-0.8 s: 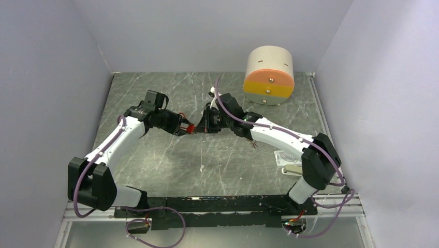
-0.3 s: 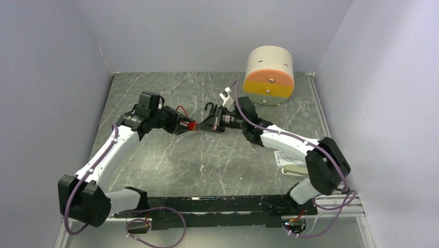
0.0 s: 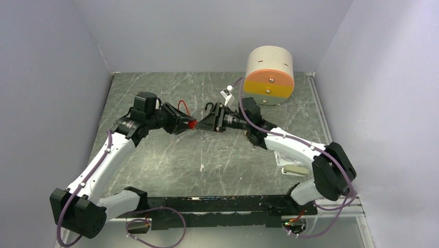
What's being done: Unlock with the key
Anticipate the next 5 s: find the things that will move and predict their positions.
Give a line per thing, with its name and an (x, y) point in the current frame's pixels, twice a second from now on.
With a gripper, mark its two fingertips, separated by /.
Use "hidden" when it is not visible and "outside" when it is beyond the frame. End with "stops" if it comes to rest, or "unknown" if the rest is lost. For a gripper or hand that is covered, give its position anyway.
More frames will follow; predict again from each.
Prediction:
red cable padlock: (188, 116) (187, 113) (187, 113) (186, 112) (183, 112) (181, 113) (180, 110) (181, 101) (183, 99) (188, 97) (193, 101)
small silver key: (198, 127) (197, 126) (197, 125) (196, 124) (192, 123) (190, 124) (191, 121) (191, 113) (193, 115) (193, 116) (195, 119)
robot's left gripper: (192, 124)/(194, 119) (191, 122)/(193, 117) (191, 121)/(193, 116) (190, 121)/(193, 116) (187, 119)/(189, 114) (185, 124)/(187, 118) (185, 120)/(186, 114) (187, 108)/(188, 103) (190, 109)/(191, 105) (187, 104)/(190, 106) (196, 108)/(198, 115)
robot's right gripper: (195, 125)/(199, 126) (198, 127)/(201, 126) (197, 125)/(199, 125) (196, 125)/(196, 125) (192, 122)/(192, 122) (191, 124)/(191, 124) (191, 121)/(191, 121) (191, 113)/(191, 113) (204, 110)/(200, 120) (214, 103)/(218, 103) (204, 112)/(207, 102)

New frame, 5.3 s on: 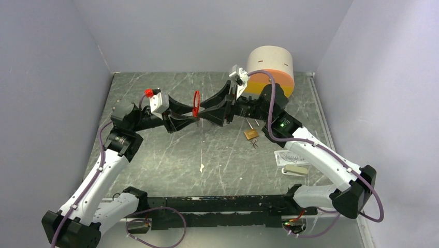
red cable padlock: (196, 106) (198, 109) (199, 112) (201, 117) (202, 123) (202, 125) (197, 130) (187, 128) (182, 125) (184, 122) (184, 121)
small silver key: (197, 121) (198, 123) (199, 126) (199, 132) (198, 140) (197, 145) (188, 153) (183, 148) (182, 142) (184, 140) (184, 139)
robot's left gripper: (197, 110)/(199, 117) (198, 114)/(199, 120) (200, 117)/(201, 123) (199, 122)/(200, 127) (199, 129)/(200, 133) (200, 134)/(201, 138) (188, 141)/(191, 143) (174, 142)/(179, 142) (179, 132)/(184, 131) (178, 130)/(190, 128) (161, 110)/(180, 107)
robot's right gripper: (198, 113)/(200, 104) (203, 109)/(207, 101) (192, 106)/(193, 101) (199, 110)/(199, 110) (192, 112)/(193, 111) (202, 102)/(203, 102) (213, 111)/(221, 103) (216, 110)/(229, 94) (215, 114)/(228, 104) (224, 115)/(239, 109) (252, 117)/(273, 122)

